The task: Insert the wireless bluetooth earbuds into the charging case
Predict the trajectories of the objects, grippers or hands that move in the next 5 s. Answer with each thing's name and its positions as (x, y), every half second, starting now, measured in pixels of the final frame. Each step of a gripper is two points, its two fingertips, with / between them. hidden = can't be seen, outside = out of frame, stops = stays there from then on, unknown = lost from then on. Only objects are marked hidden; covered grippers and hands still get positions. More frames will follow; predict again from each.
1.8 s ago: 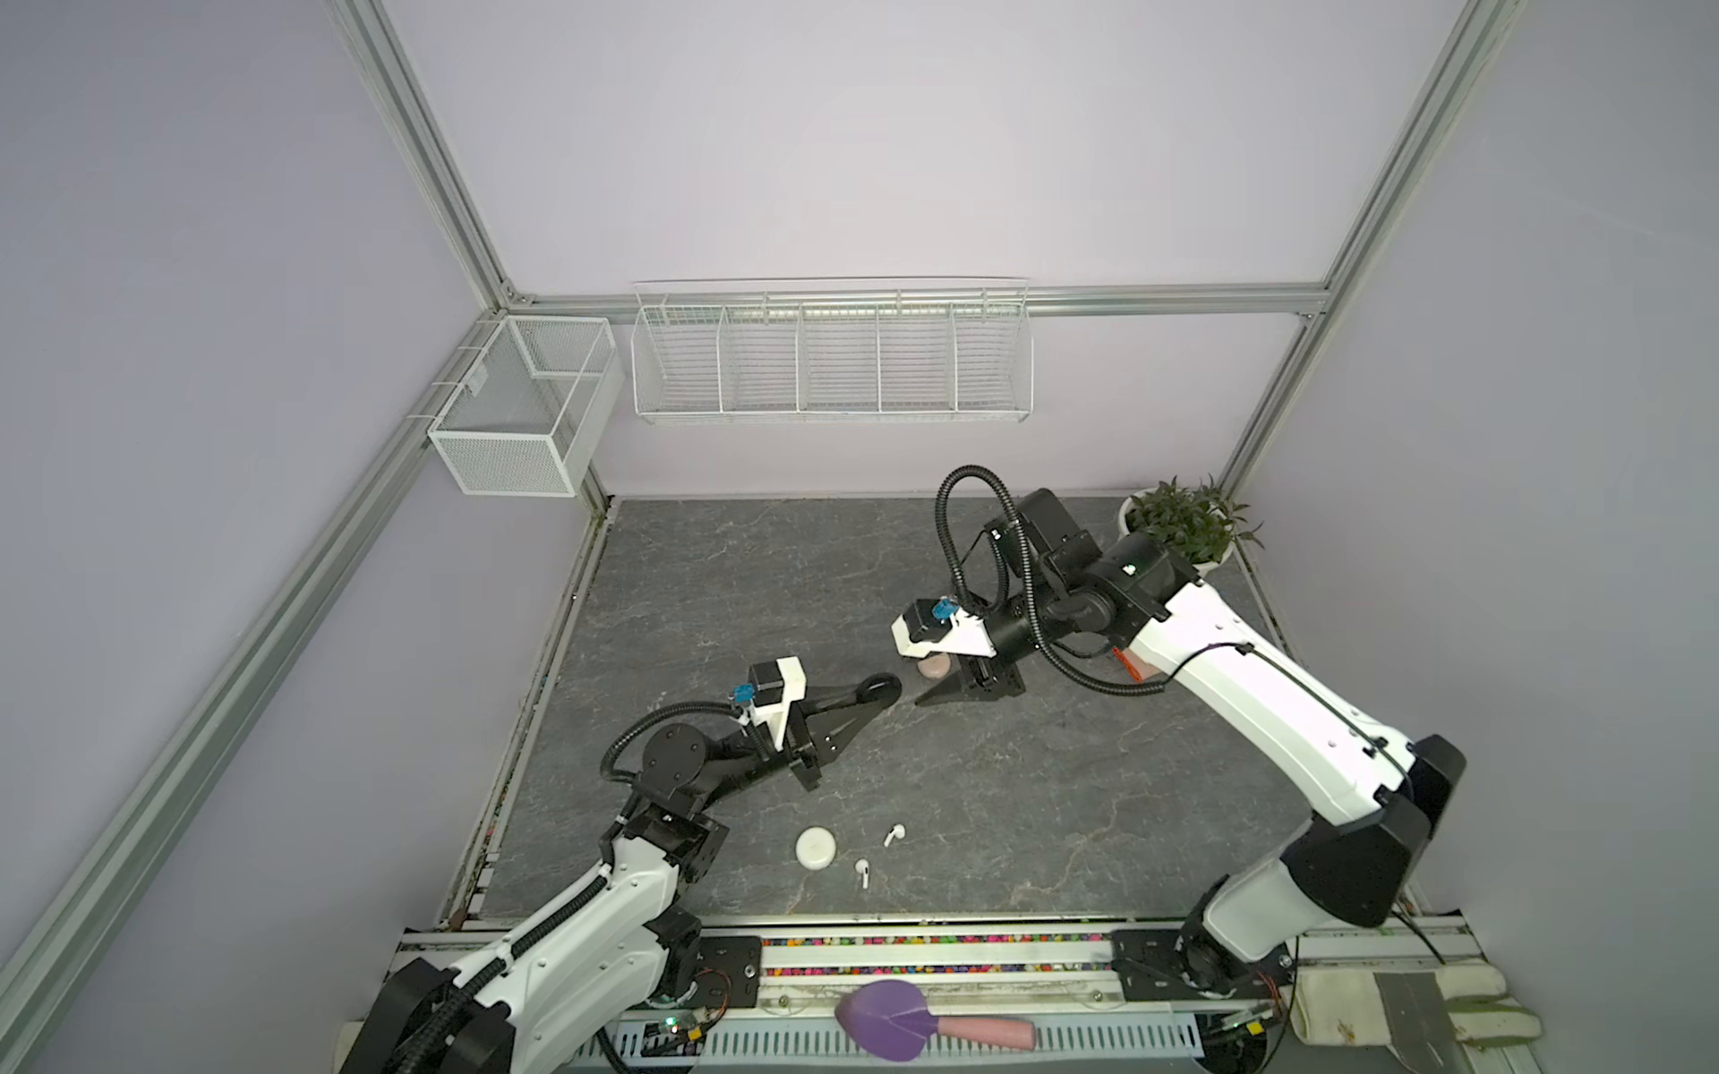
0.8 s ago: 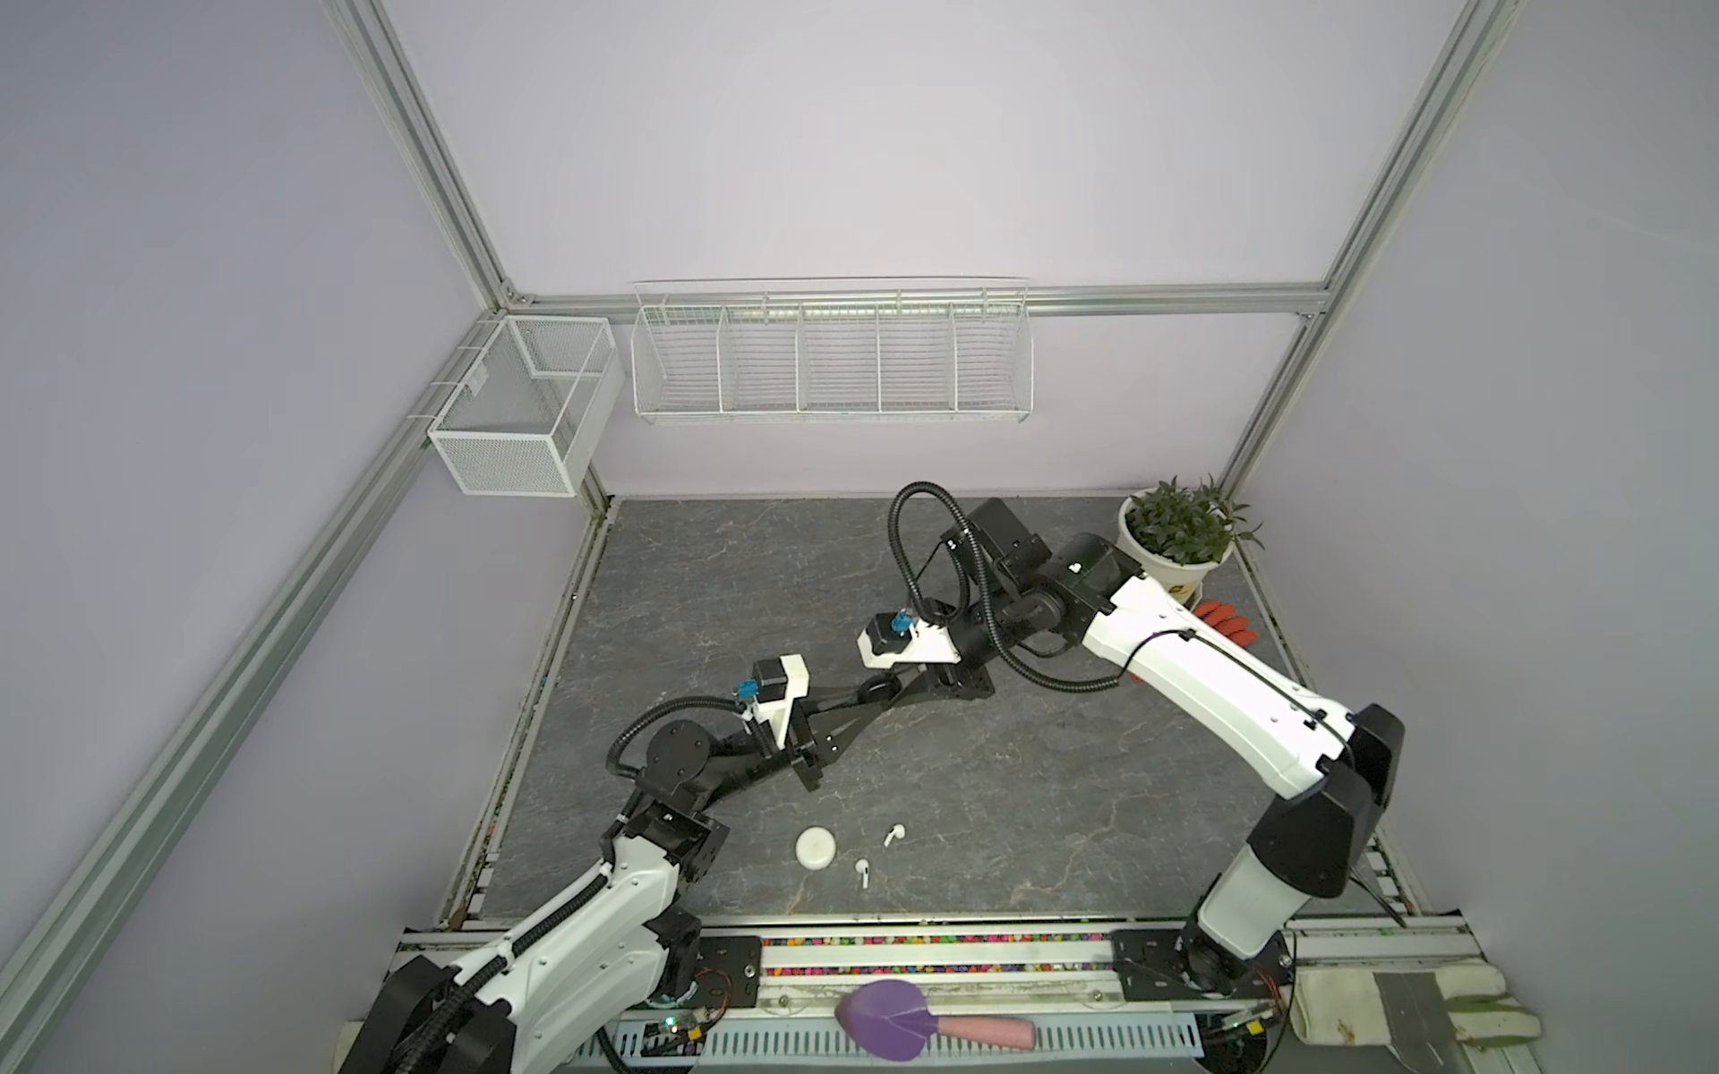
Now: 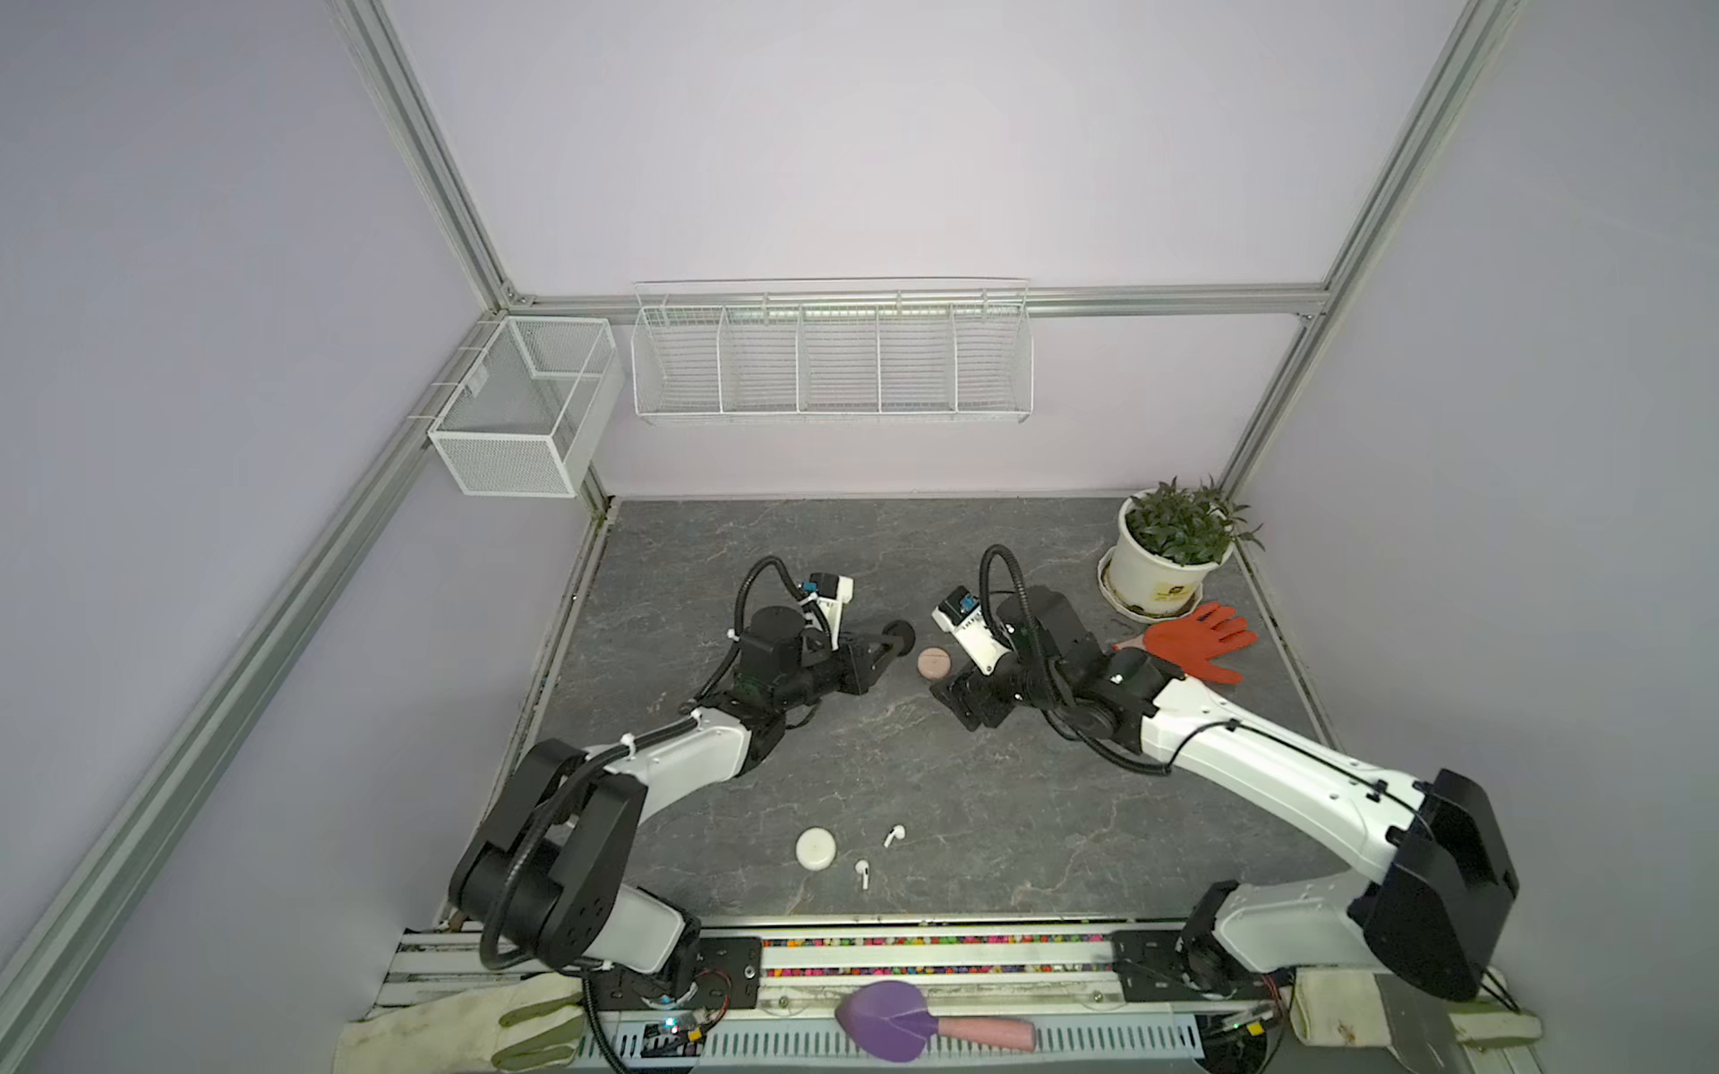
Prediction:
left gripper: (886, 639)/(894, 652) (885, 639)/(891, 658) (885, 641)/(890, 663) (887, 644)/(893, 668) (888, 647)/(893, 673) (882, 647)/(888, 677) (876, 647)/(884, 681) (861, 664)/(869, 694) (841, 683)/(849, 707) (813, 686)/(819, 708) (798, 689)/(803, 709)
right gripper: (932, 687)/(945, 701) (925, 682)/(937, 694) (919, 678)/(930, 688) (916, 674)/(927, 685) (912, 671)/(923, 681) (911, 669)/(922, 679) (914, 667)/(925, 678) (886, 758)/(900, 762) (850, 857)/(865, 852) (835, 850)/(846, 834) (822, 853)/(829, 831)

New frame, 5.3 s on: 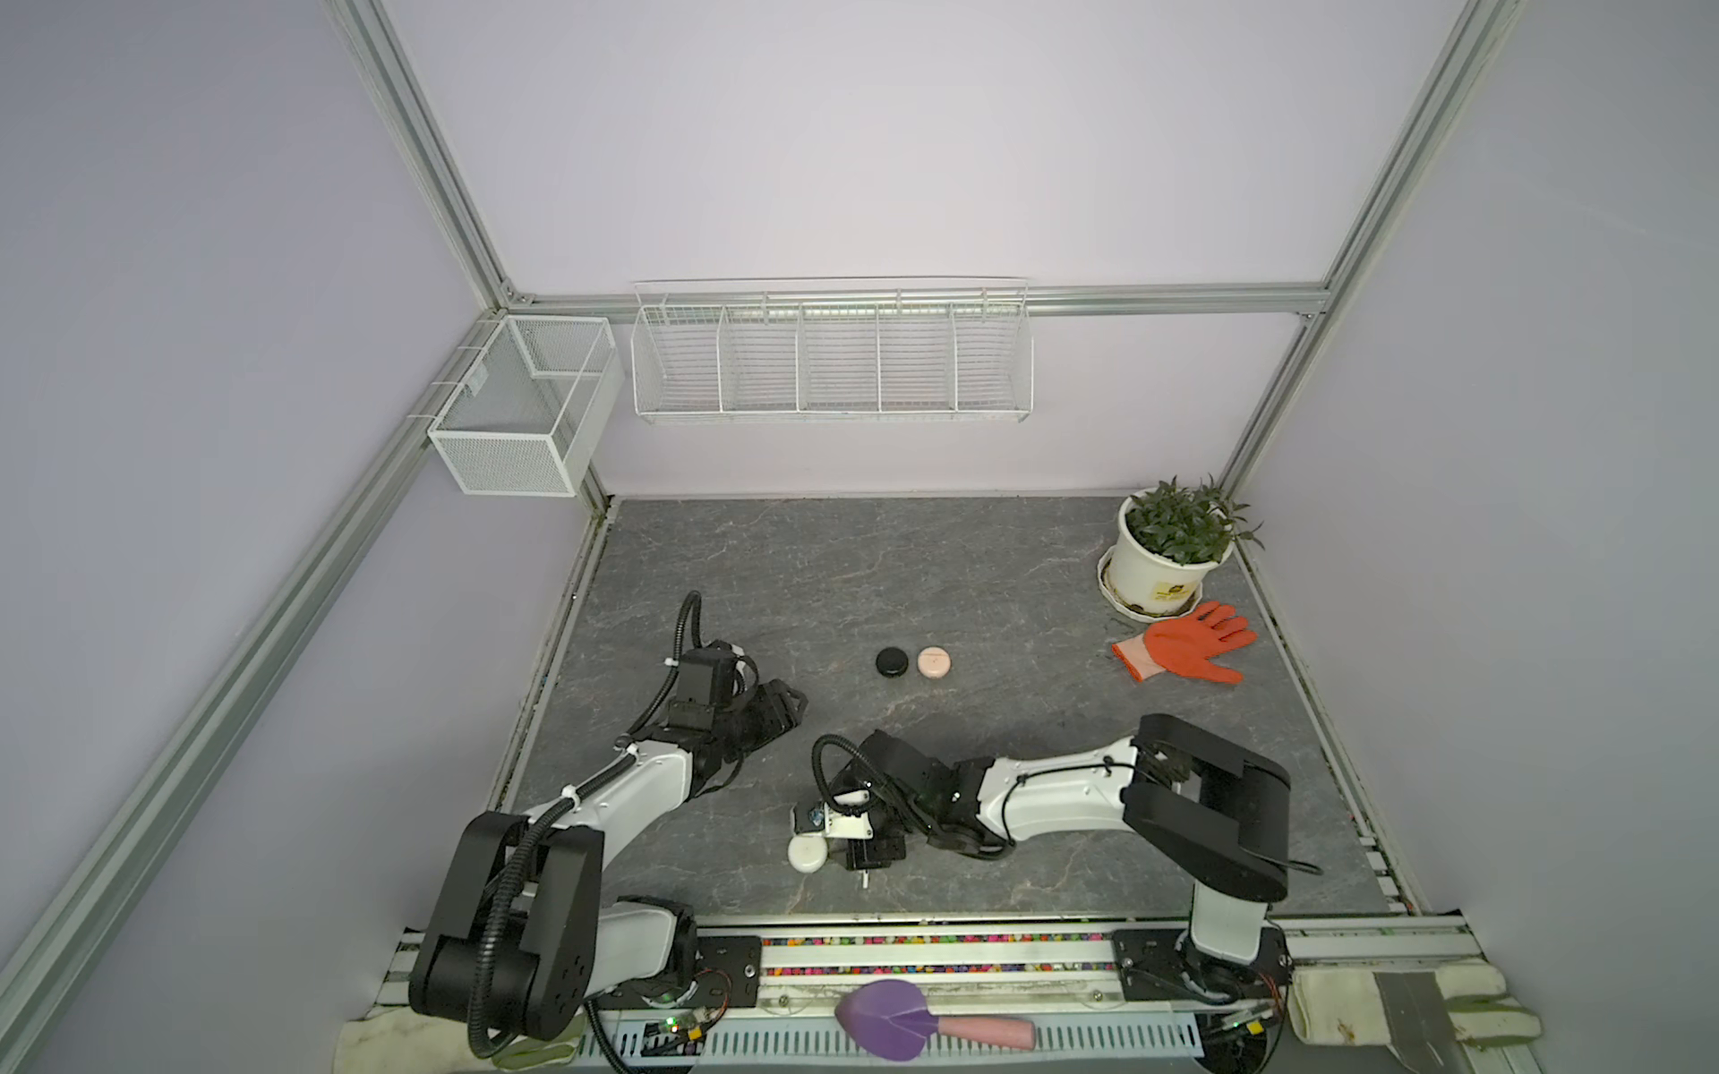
white round earbud case: (806, 851) (806, 854) (806, 854) (806, 851) (825, 760) (878, 677) (874, 672) (868, 672) (862, 674) (864, 677) (875, 692)
left gripper: (798, 690)/(803, 709) (798, 701)/(806, 717) (798, 701)/(806, 717) (798, 698)/(806, 717) (800, 687)/(806, 701) (838, 709)/(854, 714) (848, 688)/(861, 699) (851, 677)/(862, 690) (850, 677)/(861, 691) (858, 683)/(870, 695) (866, 700)/(880, 708)
right gripper: (817, 862)/(822, 838) (814, 873)/(819, 840) (803, 870)/(813, 838) (800, 867)/(811, 838) (819, 776)/(830, 749) (873, 693)/(881, 666) (869, 690)/(877, 662) (864, 690)/(872, 661) (859, 695)/(868, 659) (870, 713)/(881, 666) (911, 706)/(924, 708)

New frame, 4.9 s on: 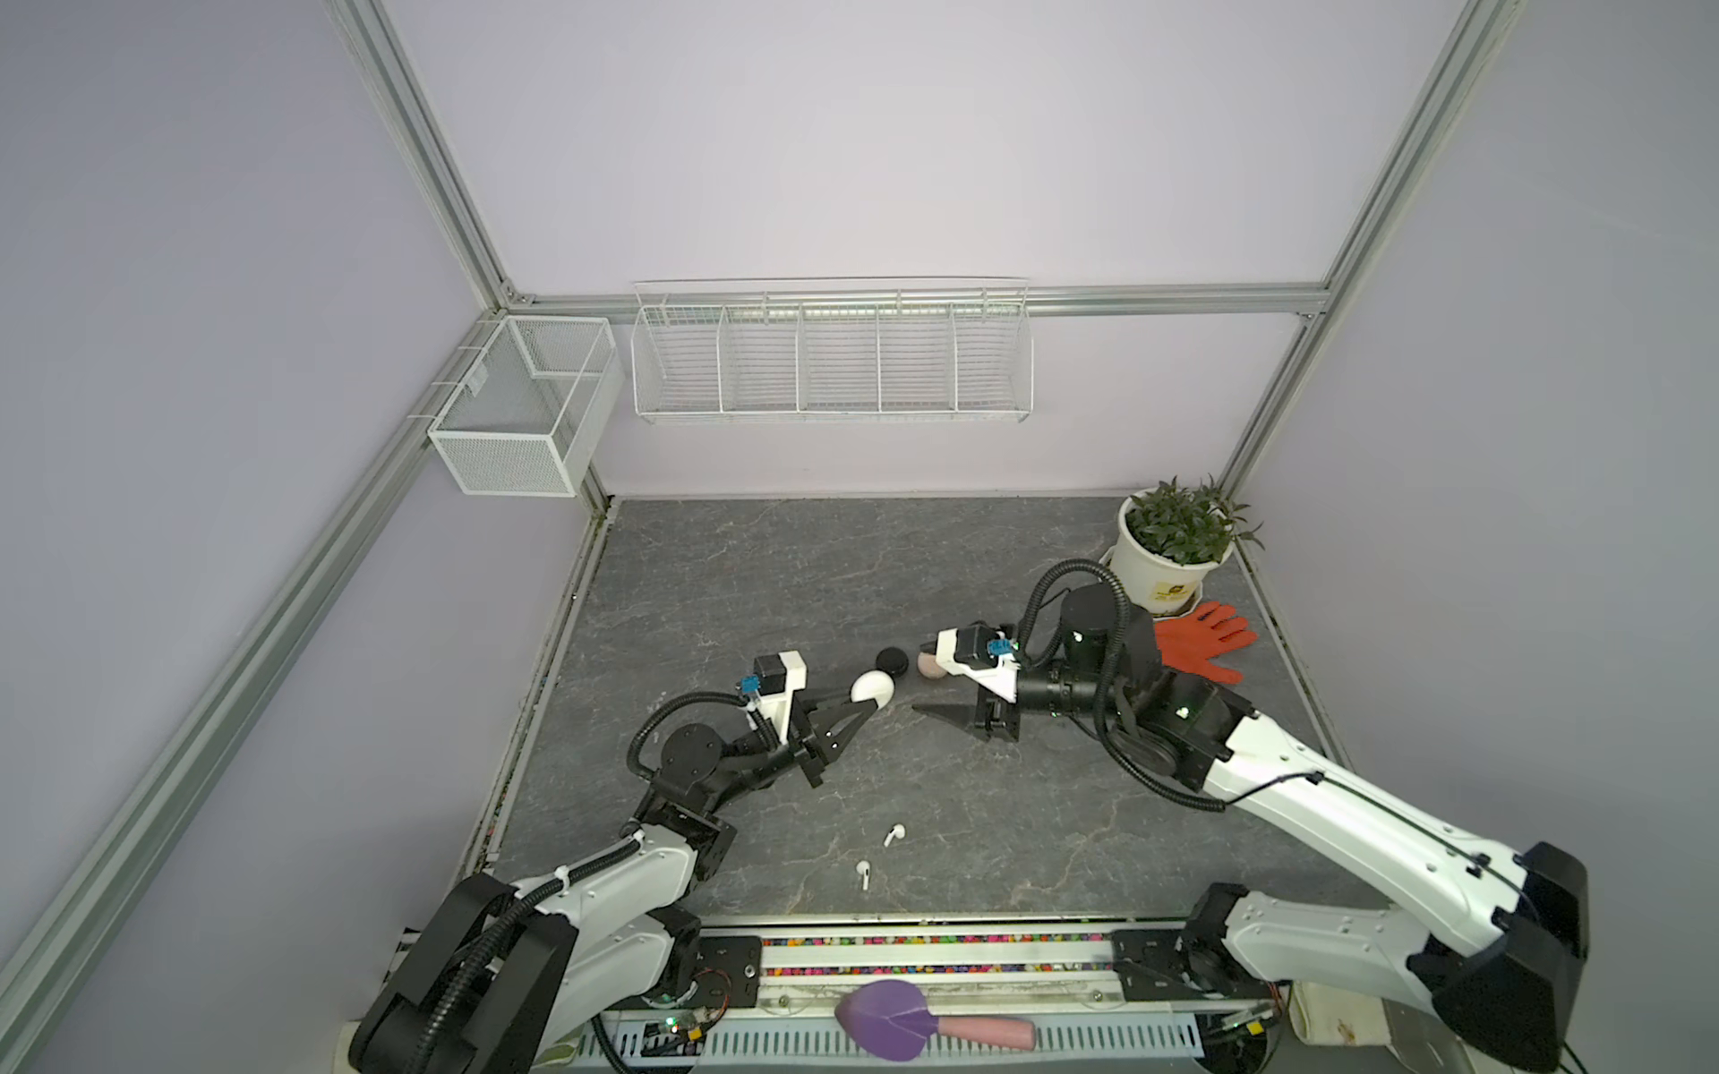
right gripper: (913, 706)/(927, 709) (902, 703)/(913, 706) (902, 698)/(905, 661) (894, 703)/(894, 671) (896, 698)/(894, 673) (896, 698)/(894, 679) (895, 706)/(893, 690) stops

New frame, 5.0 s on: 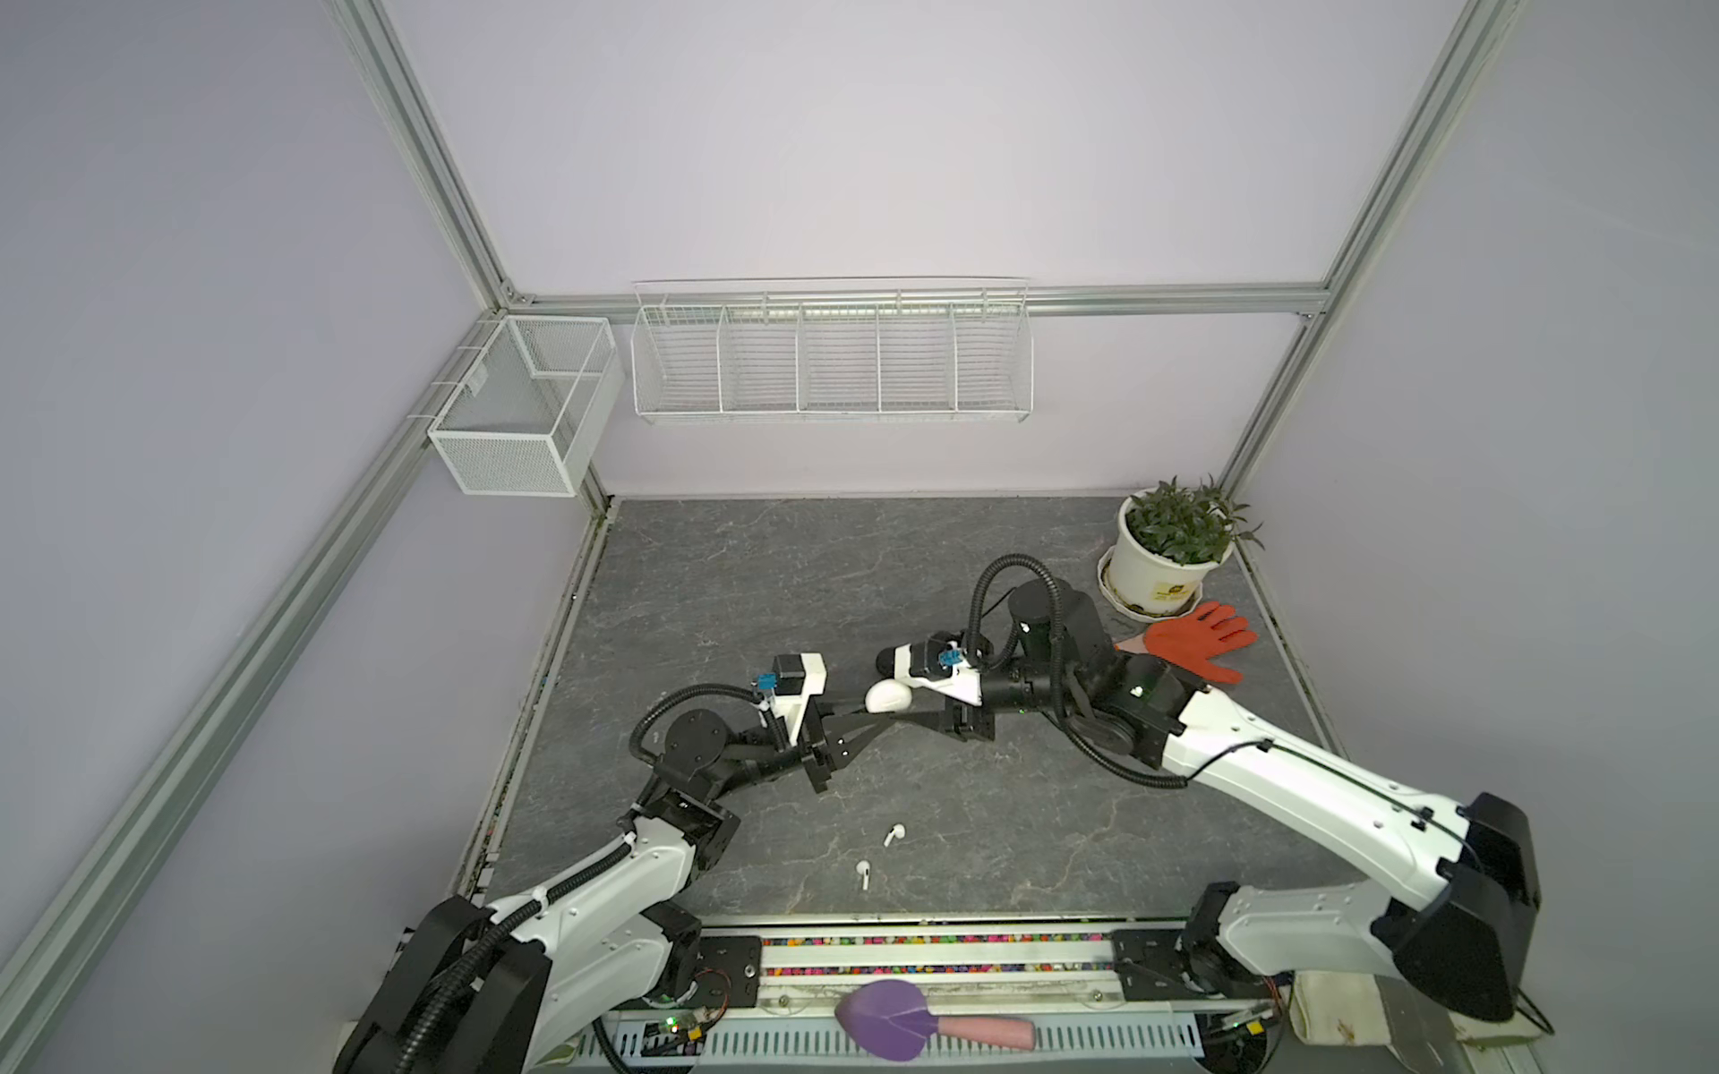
right gripper: (897, 717)/(902, 698) (890, 703)/(898, 696) (887, 696)/(895, 691) (882, 689)/(892, 686) (881, 686)/(892, 684) (883, 689)/(893, 685) (892, 706)/(900, 698) (891, 703)/(899, 697) (887, 699)/(895, 693) (884, 689)/(892, 684) (878, 679)/(886, 674)

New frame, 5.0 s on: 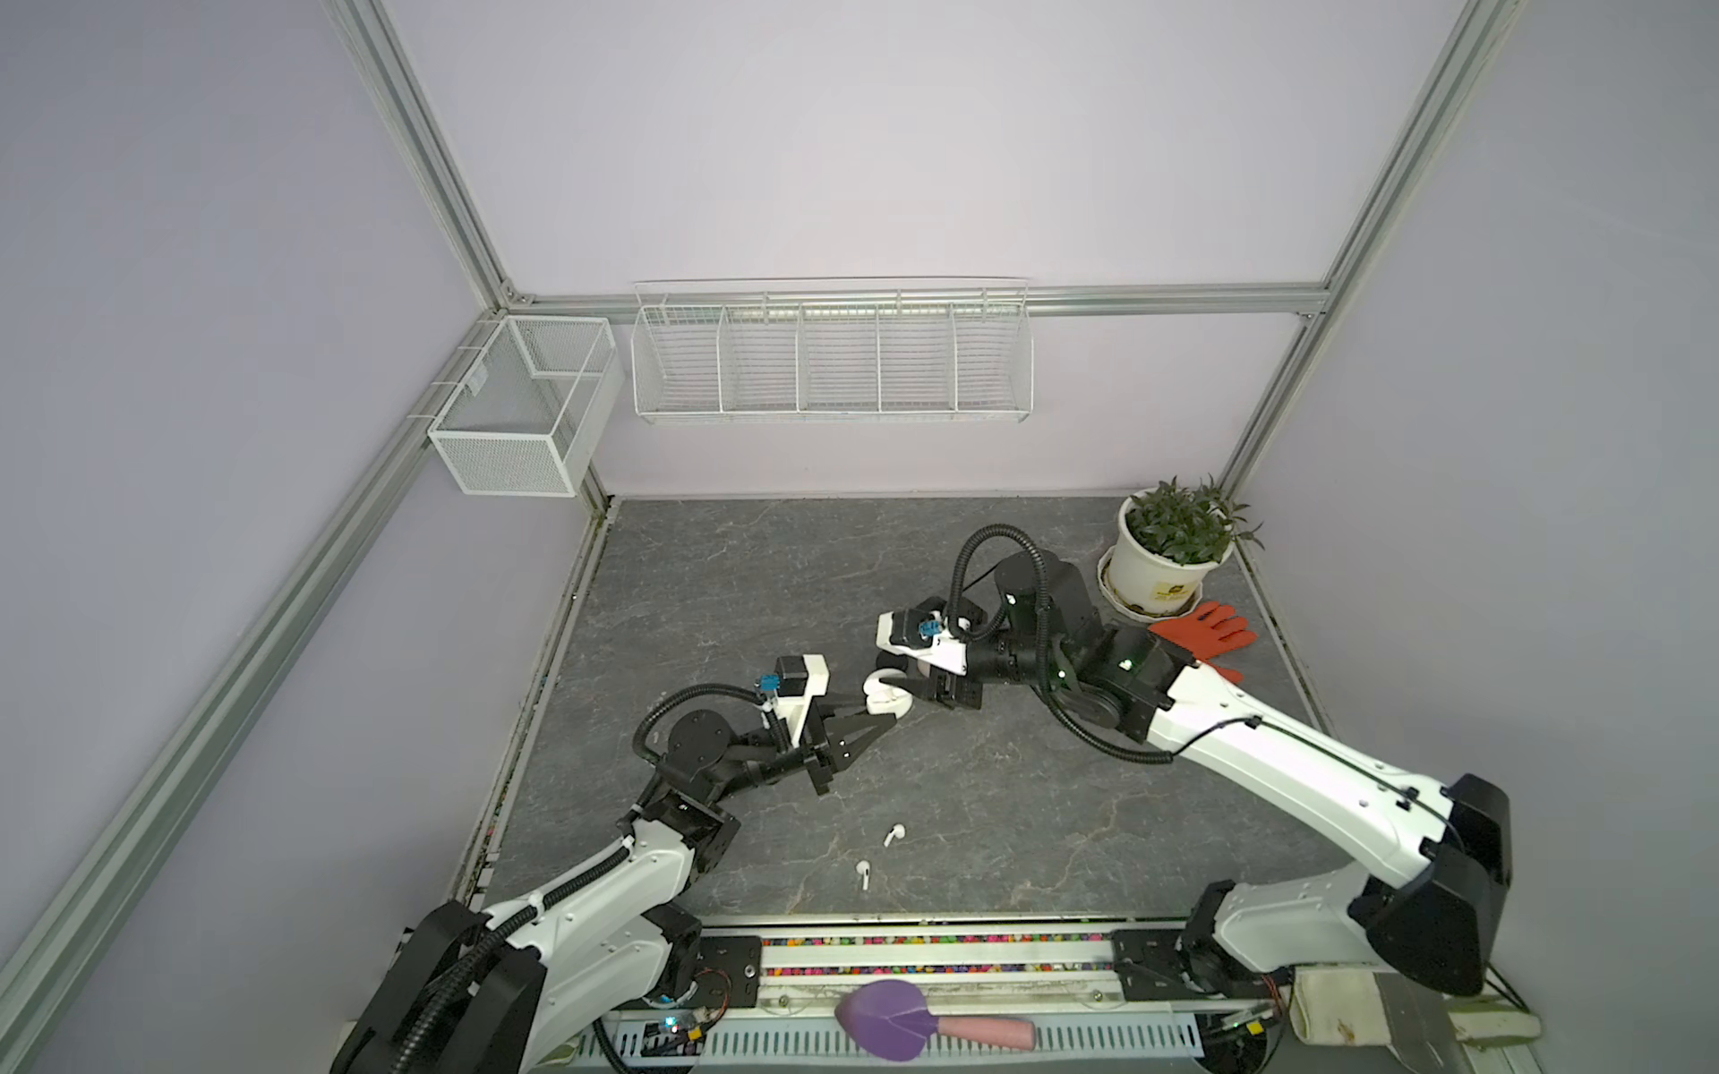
white round earbud case: (886, 693) (853, 679) (820, 666) (796, 659) (784, 661) (781, 661) (778, 663) (776, 661) (774, 661) (776, 662) (794, 664)
left gripper: (881, 703)/(894, 717) (849, 692)/(865, 700) (817, 681)/(837, 684) (793, 675)/(815, 674) (782, 677)/(803, 674) (781, 677)/(802, 674) (776, 679)/(797, 676) (774, 677)/(795, 674) (774, 677)/(795, 674) (776, 678)/(797, 675) (793, 679)/(814, 679)
right gripper: (878, 679)/(886, 674) (872, 747)/(883, 748) (866, 816)/(880, 823) (858, 859)/(875, 870) (846, 865)/(868, 875) (846, 862)/(868, 873) (845, 863)/(868, 873) (853, 868)/(870, 875) (857, 870)/(868, 875) (851, 861)/(862, 867) (848, 817)/(859, 822)

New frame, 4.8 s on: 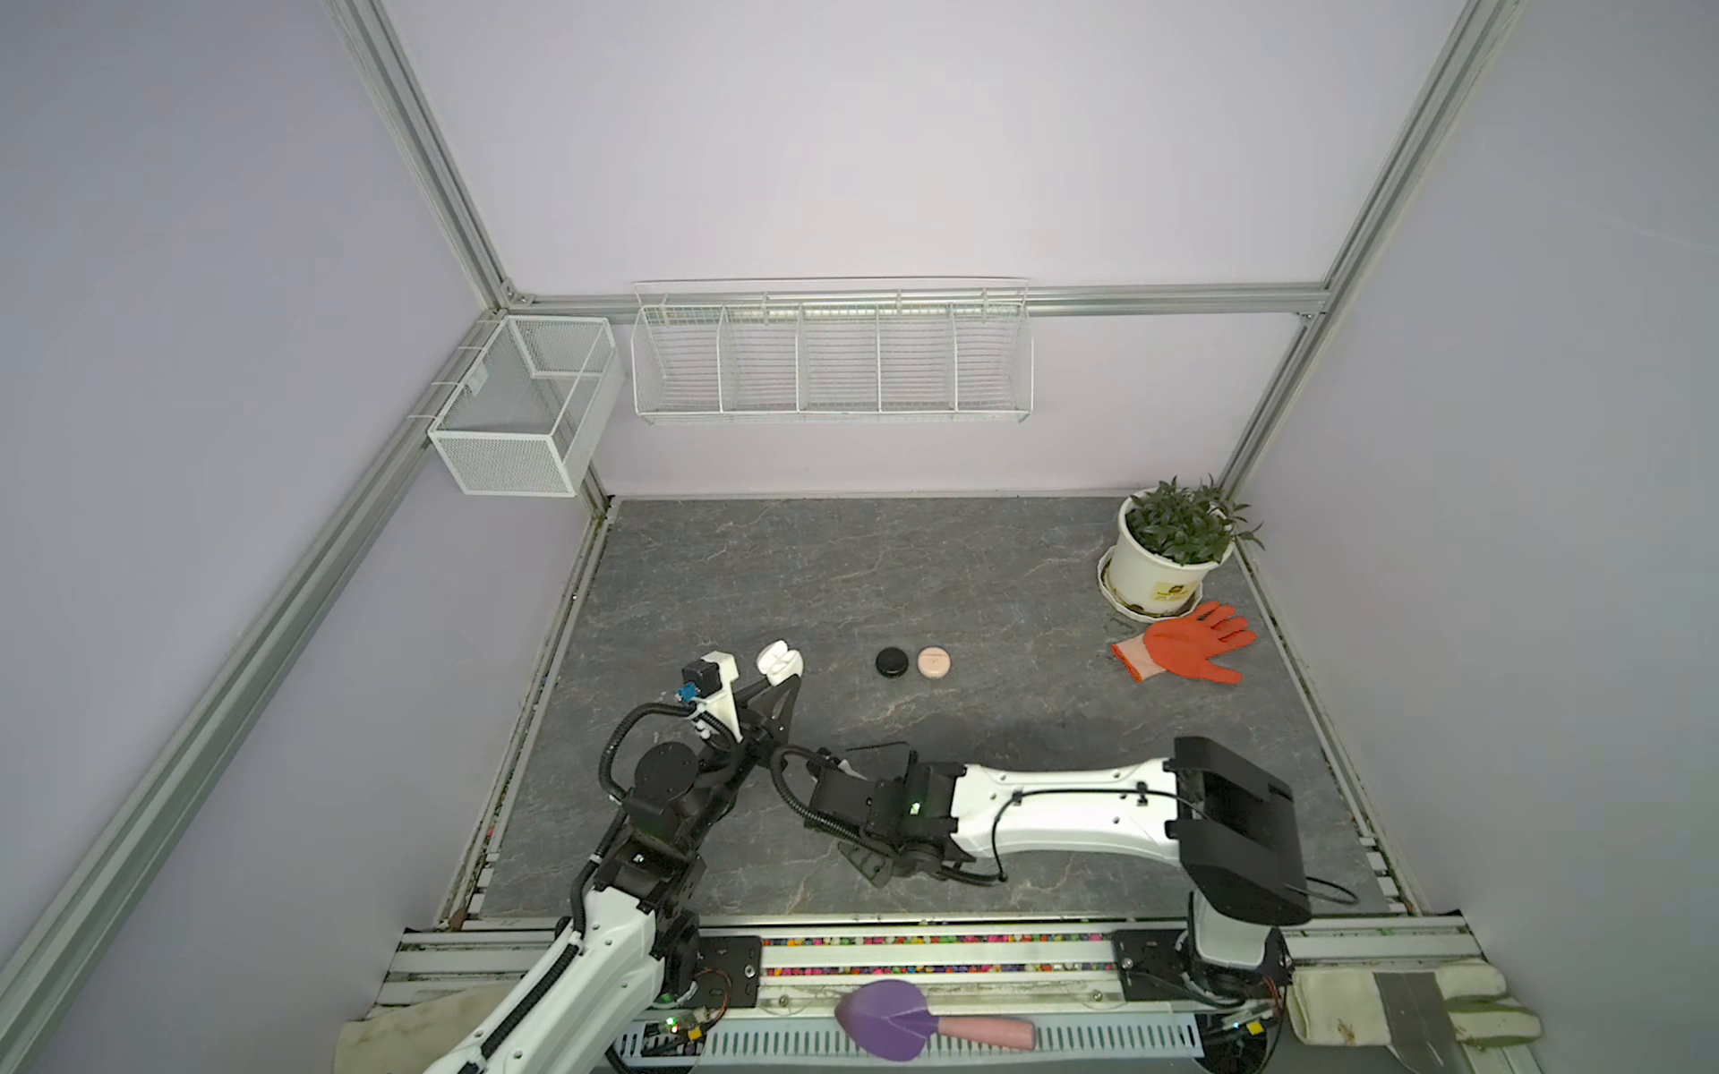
white round earbud case: (779, 663) (817, 664) (855, 666) (862, 667) (862, 669) (862, 667) (861, 666) (859, 666) (851, 662) (832, 658) (813, 653)
white earbud: hidden hidden hidden hidden hidden hidden hidden (854, 677) (846, 672) (826, 667) (808, 661)
left gripper: (779, 679)/(800, 677) (814, 678)/(835, 682) (850, 677)/(869, 686) (857, 678)/(874, 689) (857, 679)/(873, 690) (857, 679)/(873, 690) (857, 679)/(873, 690) (855, 679)/(873, 688) (846, 675)/(864, 683) (828, 674)/(849, 678) (811, 669)/(832, 671)
right gripper: (843, 848)/(854, 854) (856, 769)/(865, 775) (868, 690)/(876, 695) (864, 674)/(872, 679) (857, 674)/(865, 679) (855, 672)/(863, 677) (852, 671)/(861, 677) (854, 669)/(865, 677) (902, 757)/(913, 765) (898, 822)/(913, 832) (886, 833)/(905, 843)

